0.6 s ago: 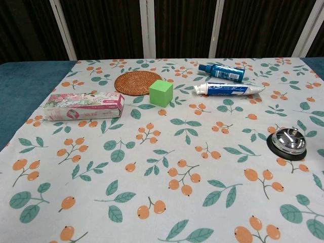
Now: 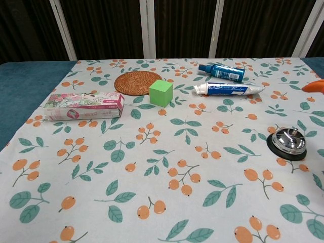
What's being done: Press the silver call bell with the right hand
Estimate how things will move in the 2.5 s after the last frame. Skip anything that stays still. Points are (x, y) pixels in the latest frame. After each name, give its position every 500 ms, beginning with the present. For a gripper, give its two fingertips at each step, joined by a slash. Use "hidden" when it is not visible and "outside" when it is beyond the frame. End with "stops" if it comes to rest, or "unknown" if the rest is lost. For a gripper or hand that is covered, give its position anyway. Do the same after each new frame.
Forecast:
orange-tipped robot gripper: (302, 89)/(323, 116) (293, 103)/(321, 134) (292, 123)/(323, 157) (291, 127)/(323, 162) outside outside

